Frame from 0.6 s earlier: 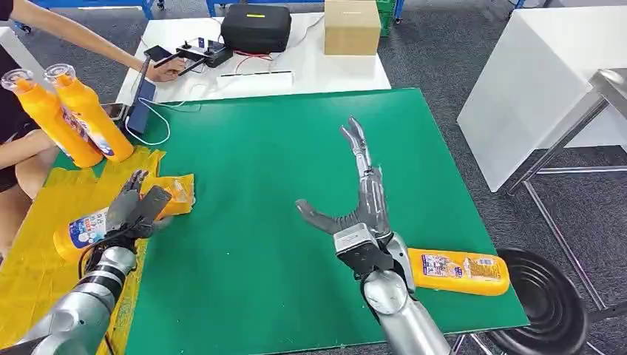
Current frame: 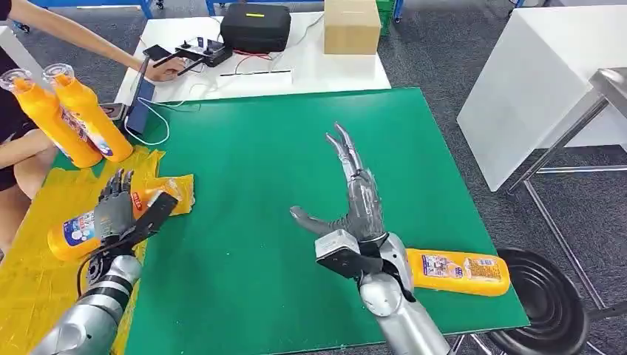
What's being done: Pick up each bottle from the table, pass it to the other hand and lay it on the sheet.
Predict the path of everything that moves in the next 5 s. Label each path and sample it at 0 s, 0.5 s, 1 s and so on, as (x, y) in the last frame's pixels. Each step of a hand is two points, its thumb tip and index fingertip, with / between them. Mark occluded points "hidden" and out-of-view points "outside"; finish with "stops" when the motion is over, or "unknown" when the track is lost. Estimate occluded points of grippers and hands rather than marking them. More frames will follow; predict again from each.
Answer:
orange juice bottle: (441, 271) (441, 271) (441, 271) (441, 271) (438, 266) (437, 259) (434, 250) (411, 227) (383, 200) (346, 180) (305, 175)
orange juice bottle: (112, 222) (112, 222) (112, 222) (112, 222) (112, 222) (112, 222) (112, 222) (68, 231) (14, 243) (12, 168) (32, 107)
left robot hand: (165, 210)/(132, 171) (176, 212)/(142, 168) (187, 214)/(152, 165) (188, 229)/(157, 177) (200, 233)/(171, 178) (204, 231)/(175, 175) (209, 227)/(180, 169) (222, 226)/(196, 167) (237, 227)/(215, 166) (253, 229)/(238, 166) (265, 225)/(250, 167)
right robot hand: (291, 209)/(337, 124) (345, 244)/(367, 171) (400, 279)/(397, 219) (446, 291)/(440, 230) (460, 286)/(452, 227) (458, 281)/(450, 230) (448, 273)/(444, 229) (425, 252)/(424, 209) (400, 227)/(400, 185) (368, 212)/(369, 168) (331, 209)/(332, 166)
human hand on the left: (57, 132)/(65, 140) (57, 132)/(65, 140) (57, 132)/(65, 140) (57, 132)/(65, 140) (57, 132)/(65, 139) (55, 128)/(63, 136) (67, 184)/(69, 204) outside outside outside (45, 131)/(55, 139)

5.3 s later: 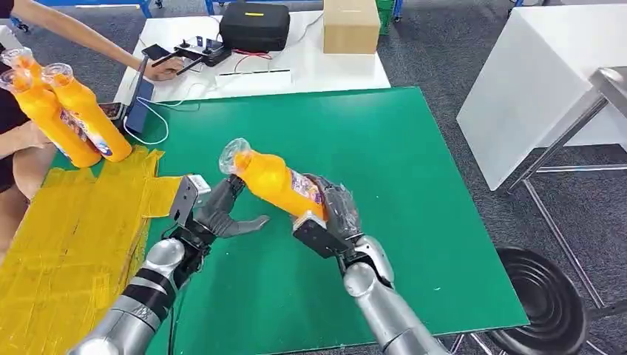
orange juice bottle: (278, 184) (269, 188) (271, 189) (259, 190) (246, 192) (223, 188) (187, 178) (150, 169) (128, 193) (122, 205) (128, 207)
orange juice bottle: (52, 102) (65, 96) stops
left robot hand: (268, 218)/(245, 169) (265, 207)/(249, 149) (265, 208)/(250, 150) (264, 210)/(254, 158) (262, 212)/(258, 167) (243, 210)/(240, 168) (199, 202)/(188, 158) (156, 194)/(136, 149) (149, 213)/(130, 170) (147, 221)/(130, 179) (152, 225)/(134, 183)
right robot hand: (307, 217)/(306, 176) (297, 221)/(294, 179) (296, 222)/(293, 180) (283, 224)/(282, 182) (270, 225)/(271, 184) (267, 227)/(275, 181) (277, 228)/(300, 170) (288, 229)/(326, 159) (317, 217)/(364, 150) (326, 213)/(375, 148) (321, 216)/(368, 149)

